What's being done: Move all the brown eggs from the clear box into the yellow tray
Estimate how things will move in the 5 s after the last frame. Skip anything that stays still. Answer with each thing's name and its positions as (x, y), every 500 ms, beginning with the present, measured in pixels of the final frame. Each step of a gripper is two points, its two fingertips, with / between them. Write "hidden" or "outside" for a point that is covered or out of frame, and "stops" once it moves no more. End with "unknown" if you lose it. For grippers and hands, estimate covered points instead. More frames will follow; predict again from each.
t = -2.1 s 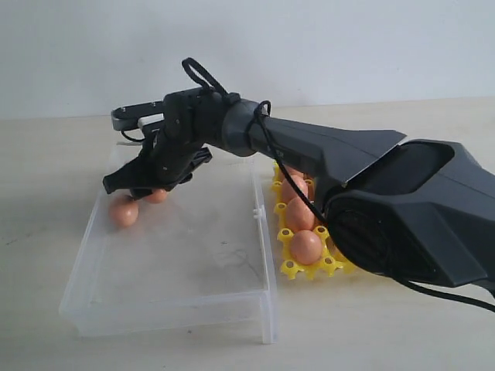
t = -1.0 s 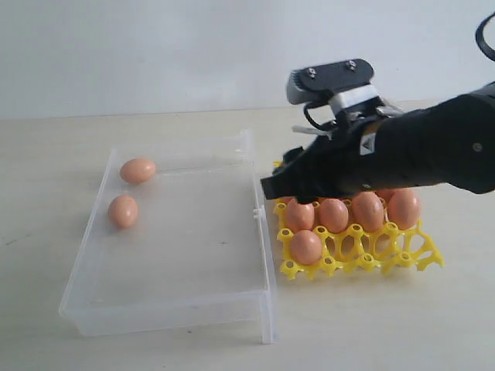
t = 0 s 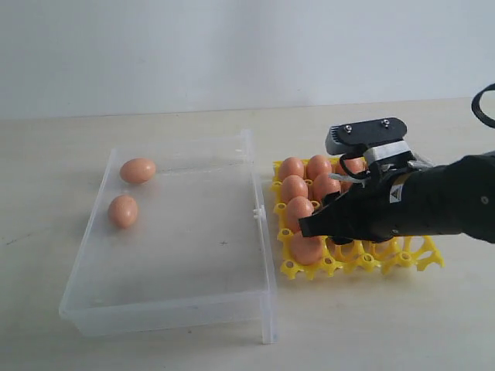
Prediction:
brown egg: (123, 211) (123, 211) (123, 211) (123, 211) (123, 211) (123, 211) (123, 211) (123, 211) (122, 211) (174, 215) (262, 222)
robot's right gripper: (314, 221)/(347, 213) (318, 221)/(352, 215) (318, 220)/(352, 215) (317, 221)/(354, 215) (313, 204)/(351, 199) (190, 157)/(229, 149) (106, 186)/(141, 192) (109, 197)/(142, 203) (106, 201)/(141, 207) (116, 190)/(147, 189) (183, 153)/(217, 143)

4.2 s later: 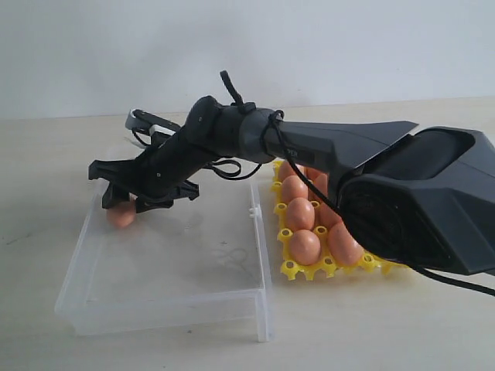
brown egg: (121, 211) (209, 218) (297, 225) (385, 232) (381, 236) (379, 236) hidden (379, 240) stops
robot's right gripper: (106, 203)/(136, 208) (127, 165)/(159, 163) (280, 166)/(318, 156) (364, 206)/(404, 203) (365, 219)/(404, 215) (356, 216)/(393, 213) (363, 223)/(400, 219) (360, 224)/(403, 216) (341, 175)/(386, 171) (193, 143)/(229, 147) (136, 139)/(166, 156)

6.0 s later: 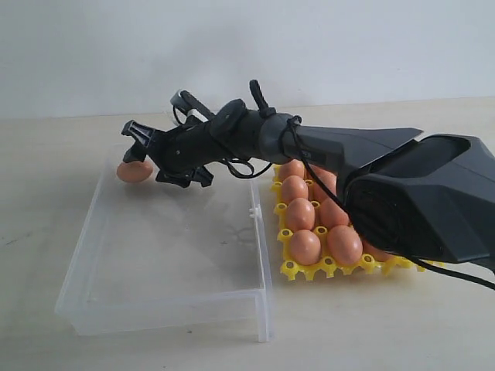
brown egg: (135, 170) (129, 171) (129, 169) (142, 159) (151, 141) hidden hidden hidden (417, 221) (416, 228) (416, 226)
robot's right gripper: (129, 158)/(160, 177) (116, 156)/(147, 176) (121, 158)/(145, 173) (128, 140)/(157, 145) (144, 141)/(174, 133) (132, 146)/(163, 130) (278, 150)/(312, 131) (397, 203)/(435, 189) (395, 219)/(432, 207) (402, 223)/(439, 213) (399, 219)/(436, 209)

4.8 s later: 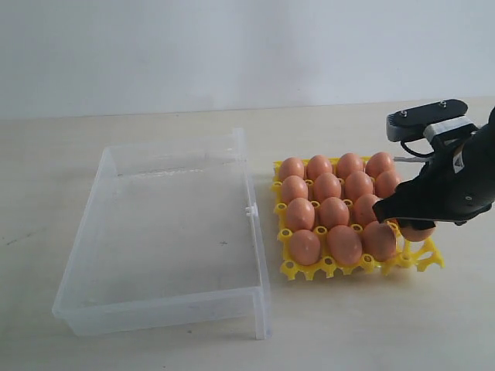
brown egg: (417, 223) (416, 229) (417, 233) (417, 239) stops
robot's right gripper: (399, 218)/(436, 208) (398, 224)/(434, 214) (400, 229)/(435, 218) (399, 229)/(445, 217) (410, 164)/(442, 159) (466, 81)/(466, 81) outside outside outside stops

